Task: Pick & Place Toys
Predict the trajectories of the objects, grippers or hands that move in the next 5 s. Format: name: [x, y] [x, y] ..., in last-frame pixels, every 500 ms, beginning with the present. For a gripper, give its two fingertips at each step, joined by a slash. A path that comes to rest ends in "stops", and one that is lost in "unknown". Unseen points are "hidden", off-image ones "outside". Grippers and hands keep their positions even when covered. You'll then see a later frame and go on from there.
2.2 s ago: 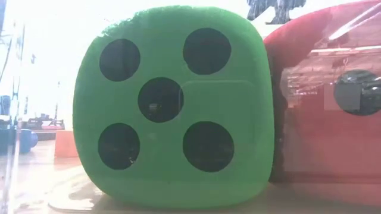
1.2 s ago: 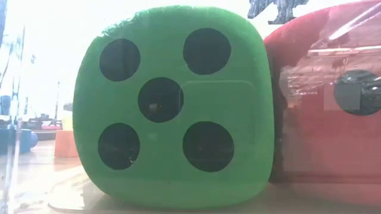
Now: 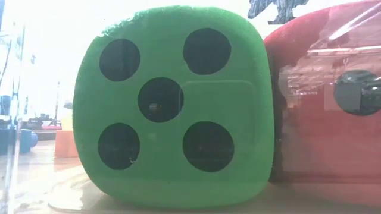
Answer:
left gripper: outside outside outside outside outside [31, 71]/[10, 62] [37, 112]/[6, 106] [31, 138]/[3, 137] [25, 144]/[6, 142] [29, 116]/[9, 113] outside

